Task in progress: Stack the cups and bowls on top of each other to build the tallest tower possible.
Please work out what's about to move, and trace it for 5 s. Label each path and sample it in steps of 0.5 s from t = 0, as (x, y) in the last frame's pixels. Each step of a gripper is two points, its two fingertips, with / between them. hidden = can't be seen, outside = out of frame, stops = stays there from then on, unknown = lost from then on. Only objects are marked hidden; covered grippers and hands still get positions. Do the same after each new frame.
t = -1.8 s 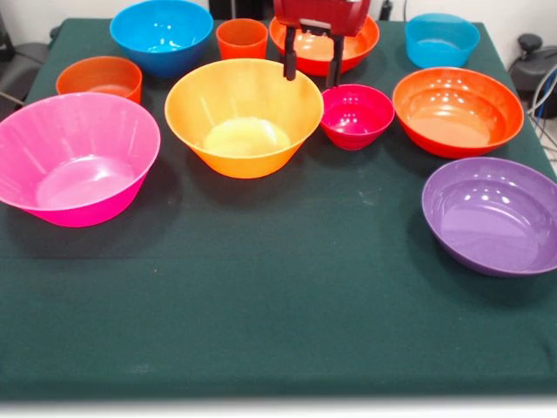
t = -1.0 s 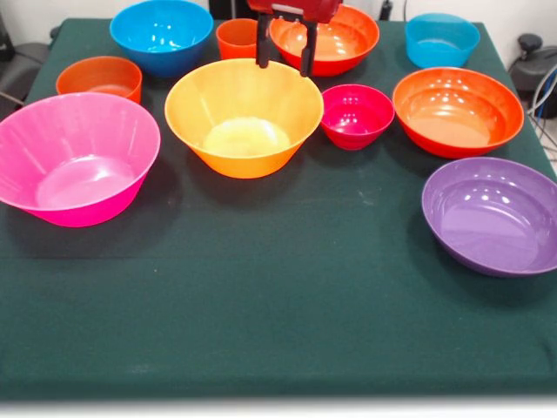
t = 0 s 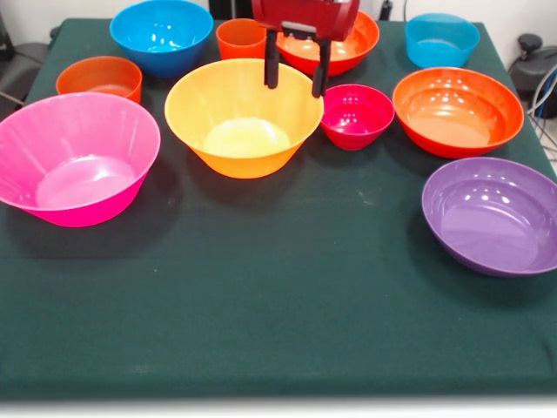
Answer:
robot gripper: (272, 86)/(318, 96) (270, 113)/(319, 122) (272, 119)/(322, 128) (268, 119)/(317, 129) (267, 119)/(317, 129) (275, 133)/(325, 143) (286, 151)/(335, 160) (293, 163)/(340, 171) (288, 152)/(337, 161) (279, 132)/(330, 144) (277, 142)/(326, 154)

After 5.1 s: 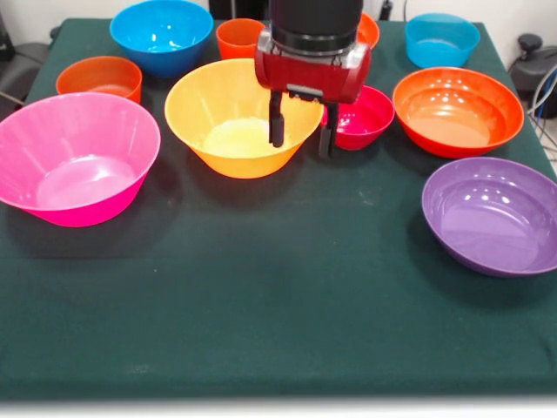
large light-orange bowl: (245, 118) (244, 117) (241, 111) (239, 108) (245, 96) (247, 90) (249, 101) (248, 99) (248, 98) (248, 89) (254, 80)
robot gripper: (277, 145)/(326, 157) (277, 161)/(323, 170) (272, 145)/(316, 153) (259, 135)/(305, 143) (256, 169)/(298, 178) (238, 152)/(281, 161) (222, 128)/(263, 141) (239, 122)/(278, 138) (276, 104)/(313, 124) (247, 115)/(278, 136) (241, 122)/(271, 143)

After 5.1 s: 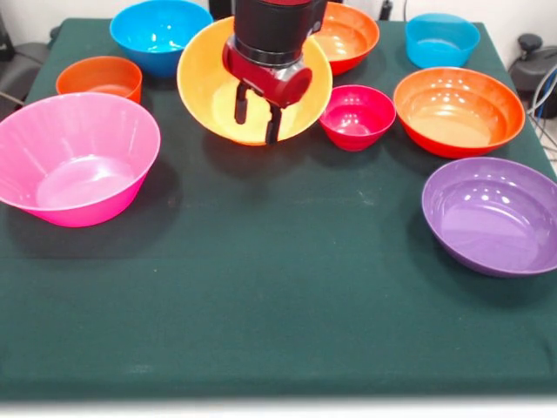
large light-orange bowl: (255, 79) (239, 90) (239, 90) (239, 90) (239, 90) (239, 90) (239, 89) (238, 87) (238, 87) (236, 92) (230, 111)
robot gripper: (240, 123)/(271, 144) (257, 113)/(291, 134) (250, 111)/(282, 132) (247, 112)/(278, 134) (253, 117)/(285, 138) (255, 119)/(286, 141) (254, 121)/(284, 142) (255, 125)/(274, 143) (255, 127)/(272, 144) (252, 135)/(270, 152) (245, 158)/(263, 176)

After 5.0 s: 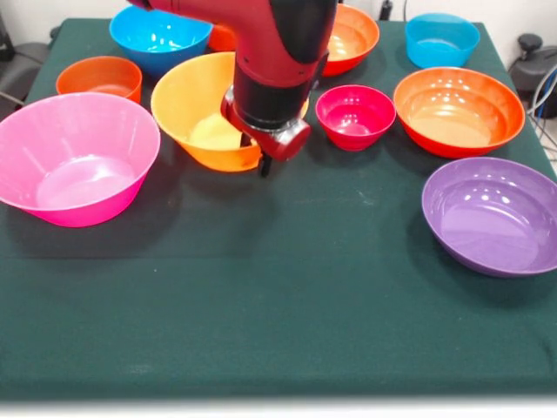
large light-orange bowl: (230, 111) (227, 138) (234, 170) (246, 194) (249, 201) (259, 205) (272, 209) stops
large pink bowl: (74, 159) (61, 173) (57, 185) stops
robot gripper: (245, 158)/(263, 176) (247, 187)/(266, 206) (265, 220)/(288, 239) (285, 244)/(308, 262) (290, 252)/(313, 269) (304, 255)/(329, 268) (320, 256)/(346, 267) (322, 252)/(363, 275) (326, 235)/(370, 260) (342, 191)/(392, 218) (345, 147)/(398, 176)

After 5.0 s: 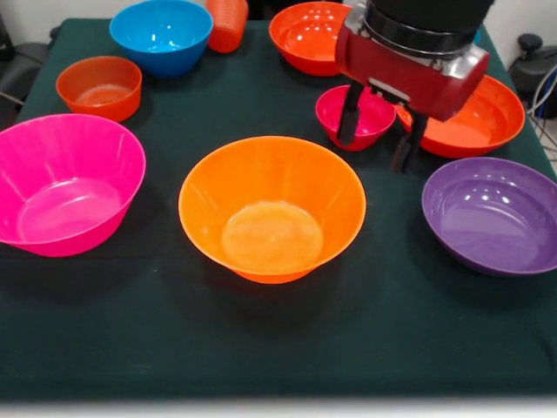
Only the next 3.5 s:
robot gripper: (345, 143)/(399, 172) (298, 122)/(342, 152) (258, 103)/(296, 128) (261, 94)/(296, 117) (265, 91)/(299, 112) (260, 80)/(291, 100) (258, 69)/(289, 89) (263, 60)/(293, 79)

